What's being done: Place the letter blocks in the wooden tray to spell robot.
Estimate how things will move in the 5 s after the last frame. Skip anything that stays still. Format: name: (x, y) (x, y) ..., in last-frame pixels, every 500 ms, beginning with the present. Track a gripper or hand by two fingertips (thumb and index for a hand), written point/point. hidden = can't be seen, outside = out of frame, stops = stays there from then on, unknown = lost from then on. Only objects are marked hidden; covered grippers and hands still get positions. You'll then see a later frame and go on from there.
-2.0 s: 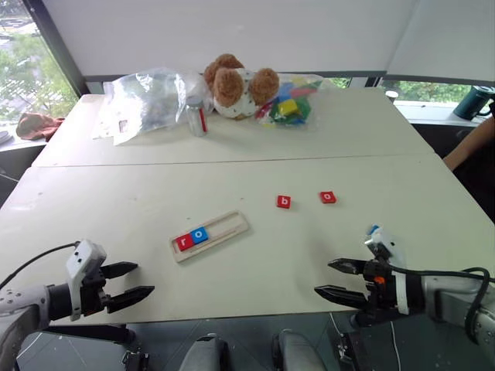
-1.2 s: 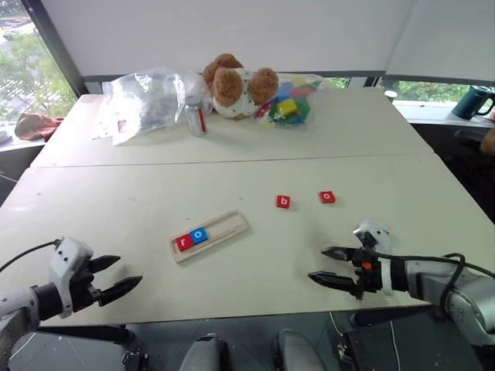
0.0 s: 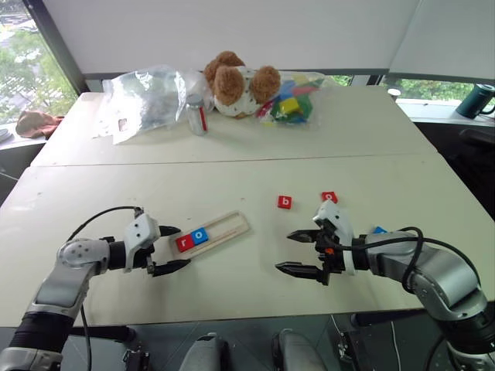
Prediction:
wooden tray: (210, 236) (224, 233) (267, 241) (267, 241) (264, 241) (260, 240) (261, 240) stops
red letter r block: (185, 242) (198, 238) (241, 237) (241, 237) (238, 236) (234, 236) (235, 236) stops
blue letter o block: (199, 236) (213, 233) (255, 237) (255, 237) (253, 237) (249, 237) (250, 237) (252, 237) stops
red letter b block: (284, 202) (288, 202) (286, 202) (286, 202) (283, 201) (278, 200) (286, 205) (306, 221) (326, 236) stops
left gripper: (182, 230)/(191, 260) (196, 228)/(204, 255) (241, 226)/(241, 254) (226, 215)/(226, 246) (194, 198)/(200, 231) (187, 194)/(198, 226) (194, 195)/(204, 228) (201, 199)/(209, 232) (207, 203)/(213, 237) (203, 206)/(209, 239) (198, 209)/(205, 242)
right gripper: (286, 237)/(275, 266) (299, 227)/(285, 254) (355, 202)/(328, 219) (328, 200)/(300, 212) (292, 196)/(264, 203) (286, 196)/(265, 200) (294, 200)/(280, 206) (316, 205)/(301, 221) (338, 210)/(321, 235) (336, 219)/(326, 243) (329, 225)/(325, 242)

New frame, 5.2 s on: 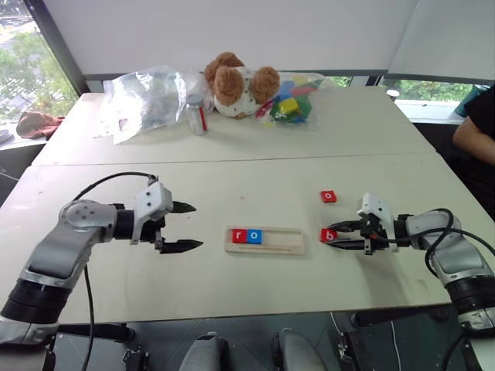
red letter b block: (329, 235) (285, 223) (271, 236) (266, 237) stops
red letter o block: (328, 196) hidden (328, 196) (328, 196) (328, 196) hidden (326, 196) (328, 198) (333, 218) (338, 238) (337, 238)
left gripper: (196, 209)/(203, 243) (192, 211)/(200, 243) (196, 213)/(203, 246) (196, 213)/(203, 245) (197, 212)/(205, 245) (205, 209)/(214, 241) (213, 206)/(223, 237) (213, 210)/(224, 241) (217, 210)/(225, 242) (220, 207)/(228, 239) (217, 208)/(224, 241)
right gripper: (326, 227)/(324, 242) (283, 214)/(283, 231) (270, 226)/(270, 243) (264, 225)/(263, 245) (267, 212)/(265, 237) (313, 172)/(295, 191) (343, 190)/(317, 194) (337, 196)/(318, 199) (341, 217)/(325, 219) (347, 218)/(322, 222) (342, 217)/(335, 245)
human hand: outside outside outside (473, 173)/(465, 177) (477, 166)/(470, 171) (488, 160)/(481, 165) (486, 171)/(477, 177) (465, 167)/(458, 170) (475, 165)/(468, 170) outside outside

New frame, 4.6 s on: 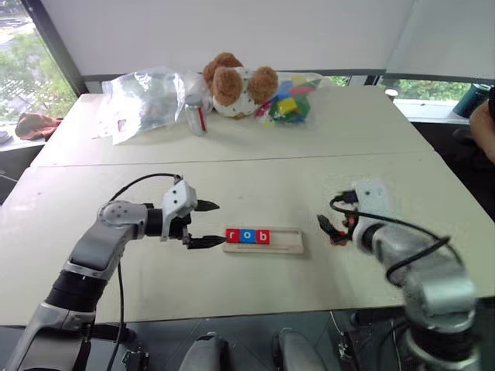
red letter o block: (338, 239) (336, 237) (336, 238) (323, 236) (294, 232) (281, 234) (278, 237) stops
left gripper: (220, 207)/(228, 238) (216, 208)/(223, 241) (212, 208)/(221, 241) (209, 208)/(218, 241) (206, 209)/(215, 242) (205, 211)/(215, 243) (206, 213)/(215, 245) (207, 213)/(216, 245) (209, 211)/(218, 244) (226, 206)/(233, 239) (237, 205)/(243, 238)
right gripper: (348, 211)/(319, 216) (341, 219)/(339, 253) (337, 227)/(335, 248) (322, 228)/(322, 245) (293, 224)/(294, 242) (280, 225)/(281, 243) (276, 228)/(278, 245) (271, 222)/(274, 252) (287, 201)/(285, 236) (344, 212)/(327, 228) (387, 229)/(361, 227)
human hand: outside outside (493, 176)/(487, 184) (469, 174)/(463, 178) (458, 168)/(453, 169) (456, 166)/(451, 169) (458, 168)/(453, 172) (461, 170)/(456, 174) (462, 171)/(457, 175) stops

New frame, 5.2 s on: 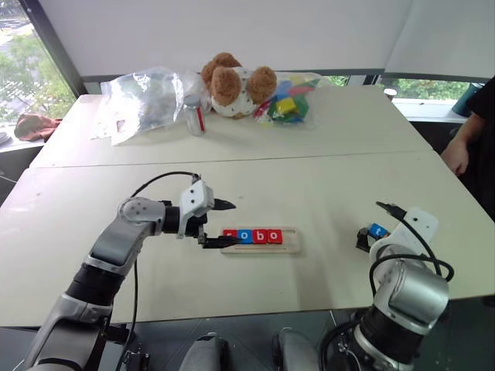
blue letter t block: (377, 231) (353, 224) (317, 215) (315, 217) (319, 217) (319, 217) (312, 212) (300, 236) (294, 233) (290, 238) (289, 238)
left gripper: (237, 207)/(242, 240) (234, 207)/(240, 240) (232, 205)/(238, 237) (227, 203)/(235, 235) (214, 201)/(223, 232) (202, 200)/(212, 232) (200, 202)/(211, 233) (206, 205)/(216, 236) stops
right gripper: (388, 233)/(364, 229) (363, 223)/(343, 222) (326, 215)/(307, 217) (325, 215)/(304, 219) (322, 208)/(311, 236) (317, 202)/(314, 231) (310, 204)/(308, 221) (297, 227)/(298, 245) (291, 224)/(293, 242) (286, 228)/(288, 246) (288, 224)/(289, 247)

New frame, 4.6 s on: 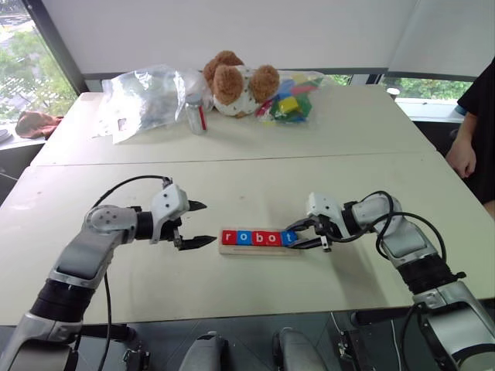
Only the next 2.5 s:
right gripper: (285, 229)/(288, 247) (289, 222)/(290, 247) (292, 215)/(292, 247) (291, 212)/(290, 247) (290, 212)/(289, 247) (298, 202)/(295, 237)

